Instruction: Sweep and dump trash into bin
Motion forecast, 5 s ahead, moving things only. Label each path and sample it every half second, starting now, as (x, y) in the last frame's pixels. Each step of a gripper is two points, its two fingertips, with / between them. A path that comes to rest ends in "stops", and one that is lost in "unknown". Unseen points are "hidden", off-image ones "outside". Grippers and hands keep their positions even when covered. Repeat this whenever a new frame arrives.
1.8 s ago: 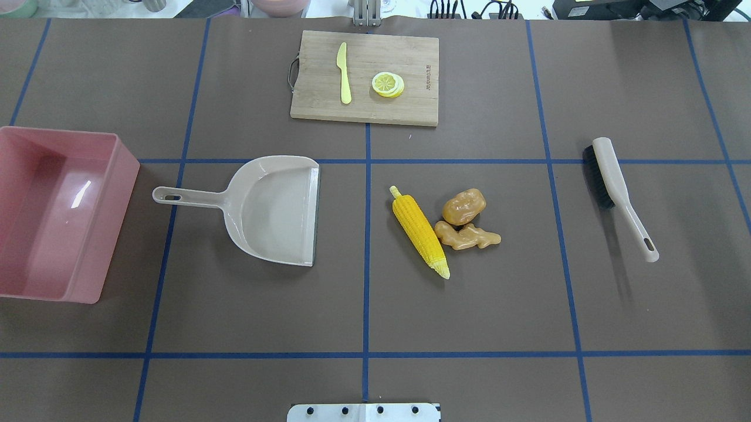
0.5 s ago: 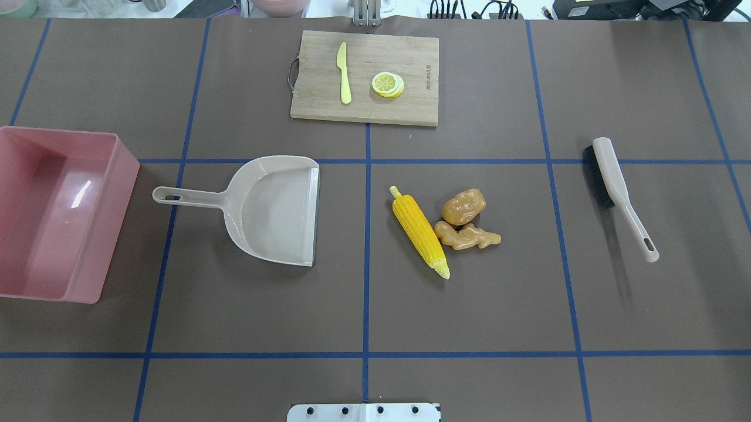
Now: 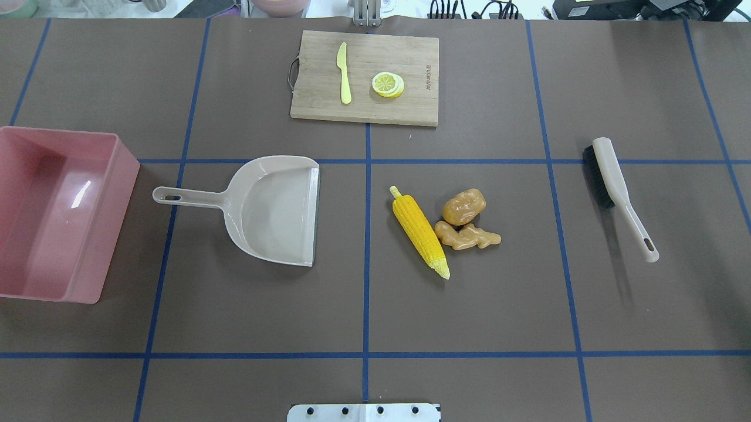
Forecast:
beige brush with black bristles: (616, 192) (615, 195) (615, 197) (616, 200) (616, 200) (625, 199) (627, 193) (629, 186) (629, 166) (634, 143) (638, 136)
robot's left gripper: outside outside outside (5, 123)/(48, 139) (70, 110)/(99, 143) (136, 124)/(149, 165) (173, 152)/(178, 193) (202, 182)/(200, 223) (201, 190)/(198, 230) (201, 191)/(198, 230) (206, 200)/(205, 218)
robot's right gripper: outside (656, 223)/(704, 220) (628, 242)/(674, 237) (621, 237)/(667, 231) (626, 238)/(669, 233) (638, 246)/(653, 243) (638, 247)/(651, 245) (638, 236)/(651, 234) (638, 217)/(651, 215) (644, 191)/(658, 189) (650, 182)/(664, 179)

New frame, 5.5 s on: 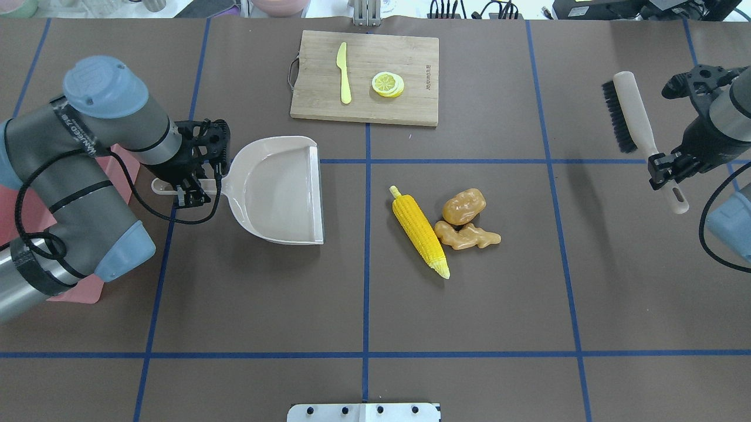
beige dustpan: (259, 190) (293, 184) (323, 209) (326, 211) (328, 214) (331, 215) (329, 207) stops
beige brush with black bristles: (640, 134) (607, 147) (598, 168) (575, 195) (553, 223) (531, 249) (522, 259) (508, 264) (488, 263) (460, 259) (422, 259)
yellow corn cob: (419, 232) (419, 232) (419, 232) (419, 232) (419, 232) (419, 232) (419, 232) (416, 234) (408, 239) (403, 241) (387, 240)
brown potato: (464, 206) (464, 206) (464, 206) (464, 206) (464, 206) (464, 206) (464, 206) (460, 204) (453, 199) (438, 190) (430, 187)
tan ginger root: (467, 237) (467, 237) (467, 237) (467, 237) (467, 237) (467, 237) (466, 237) (460, 235) (445, 232) (422, 220) (404, 209)
robot's left gripper: (209, 189)/(208, 203) (242, 179)/(242, 194) (273, 203)/(272, 217) (284, 208)/(283, 222) (282, 209)/(281, 223) (280, 208)/(279, 222) (278, 201)/(278, 215) (280, 198)/(279, 212) (283, 202)/(283, 217) stops
robot's right gripper: (651, 188)/(665, 185) (613, 204)/(627, 203) (611, 224)/(625, 224) (624, 251)/(637, 254) (592, 282)/(602, 284) (531, 304)/(541, 305) (517, 317)/(527, 318) (517, 317)/(527, 318) (497, 317)/(507, 318) (457, 309)/(467, 311) (411, 308)/(423, 310)

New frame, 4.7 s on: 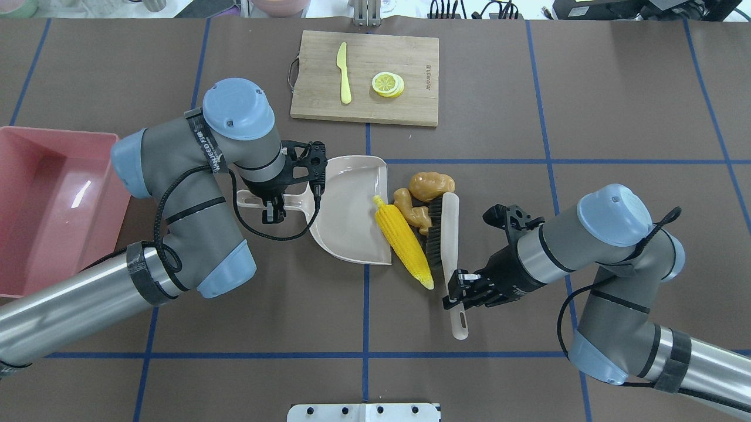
beige brush with black bristles: (448, 257) (410, 260) (384, 256) (396, 235) (454, 208) (490, 222) (476, 231) (444, 225) (412, 219) (387, 220) (374, 220)
yellow corn cob: (402, 241) (380, 239) (367, 242) (364, 243) (366, 243) (366, 243) (366, 243) (366, 243) (365, 243) (352, 237) (343, 235)
brown potato: (432, 186) (430, 187) (429, 188) (429, 188) (429, 188) (429, 188) (423, 187) (398, 184) (373, 181) (356, 179) (344, 176)
tan ginger root: (413, 213) (400, 207) (399, 208) (399, 209) (399, 209) (399, 209) (396, 210) (386, 215) (376, 219) (358, 216) (348, 213)
robot's right gripper: (443, 306)/(454, 308) (400, 311)/(412, 313) (366, 309)/(379, 312) (366, 295)/(379, 298) (451, 259)/(463, 261) (506, 277)/(516, 277) (487, 284)/(497, 282) (446, 269)/(456, 267) (416, 268)/(426, 267) (387, 274)/(399, 273) (371, 275)/(383, 274)

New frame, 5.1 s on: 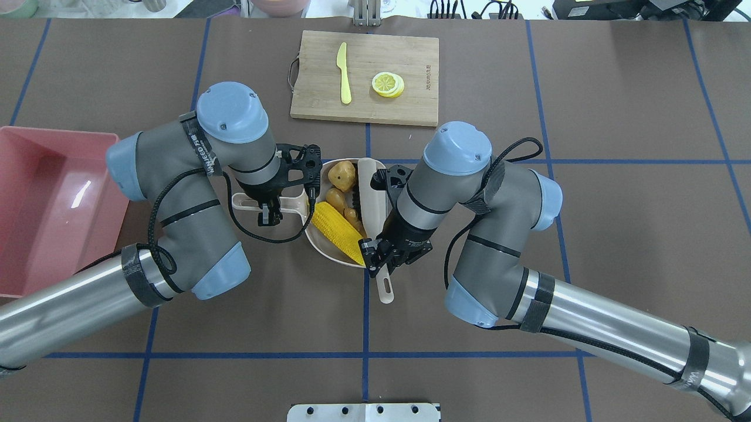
beige dustpan: (329, 211) (332, 209) (340, 204) (346, 183) (319, 146) (249, 91) (174, 45) (105, 56) (51, 84) (19, 115) (5, 146)
beige brush with black bristles: (372, 220) (376, 212) (419, 180) (501, 140) (575, 132) (628, 165) (673, 192) (682, 203) (682, 205) (672, 200) (665, 196)
yellow corn cob: (341, 234) (345, 232) (361, 229) (375, 209) (351, 170) (282, 110) (210, 57) (141, 66) (78, 87) (29, 98) (7, 126)
brown potato: (343, 176) (344, 173) (355, 167) (360, 146) (326, 109) (246, 56) (161, 13) (86, 31) (38, 56) hidden hidden
tan ginger root: (347, 212) (349, 208) (363, 202) (374, 180) (349, 141) (279, 82) (203, 29) (131, 41) (67, 65) (20, 82) hidden
robot's left gripper: (280, 206)/(279, 220) (284, 204)/(283, 218) (290, 200)/(289, 214) (299, 190)/(300, 205) (290, 165)/(292, 180) (215, 109)/(220, 124) (119, 80)/(127, 94) (50, 104)/(60, 115) outside outside outside
robot's right gripper: (371, 276)/(383, 274) (375, 268)/(387, 267) (415, 237)/(428, 237) (487, 188)/(500, 190) (590, 181)/(603, 183) (650, 228)/(663, 228) (684, 245)/(698, 244) (700, 255)/(713, 254) (697, 256)/(711, 254) (686, 249)/(700, 247) (679, 244)/(692, 242)

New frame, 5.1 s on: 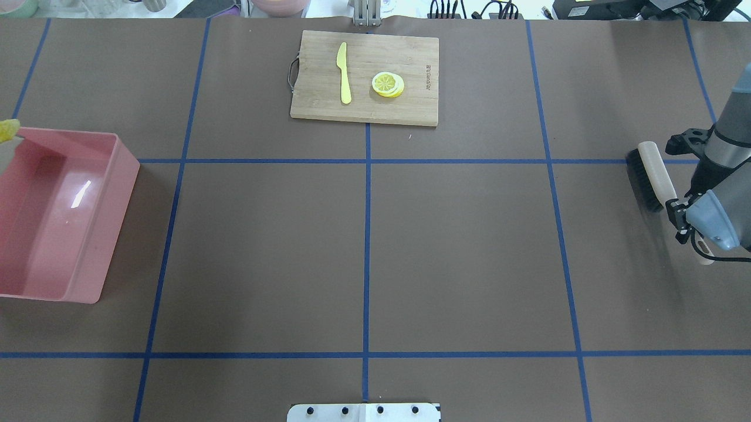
beige dustpan: (5, 150) (4, 178) (8, 213) (15, 241) (20, 265) (26, 276) (21, 288) (20, 303) (20, 302) (18, 252) (24, 200)
yellow corn cob: (6, 130) (5, 159) (11, 191) (19, 217) (26, 241) (36, 244) (52, 196) (69, 196) (90, 189) stops
tan ginger root: hidden hidden hidden hidden (14, 227) (39, 228) (65, 224) (66, 229) stops
robot's right gripper: (679, 244)/(692, 242) (668, 242)/(704, 238) (689, 209)/(735, 205) outside outside outside stops

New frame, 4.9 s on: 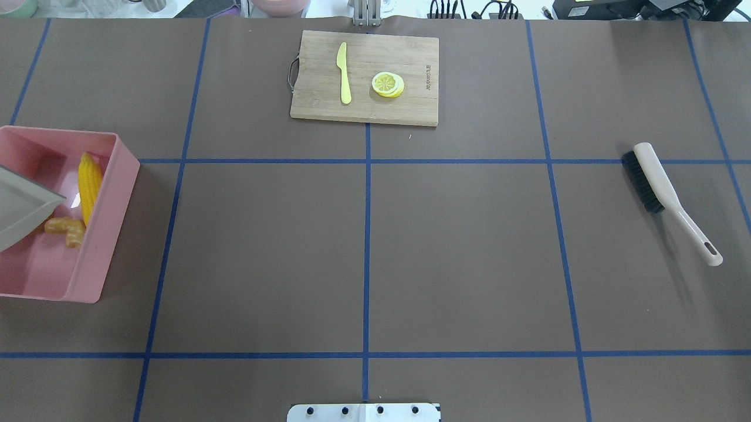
beige dustpan: (20, 207) (55, 166) (136, 187) (220, 214) (257, 244) (262, 264) stops
robot's left gripper: outside outside (58, 205)/(62, 225) (166, 216)/(167, 234) (201, 245)/(201, 262) (210, 265)/(209, 281) (212, 256)/(209, 292) (201, 246)/(197, 294) (161, 181)/(166, 232) (37, 102)/(66, 148) outside

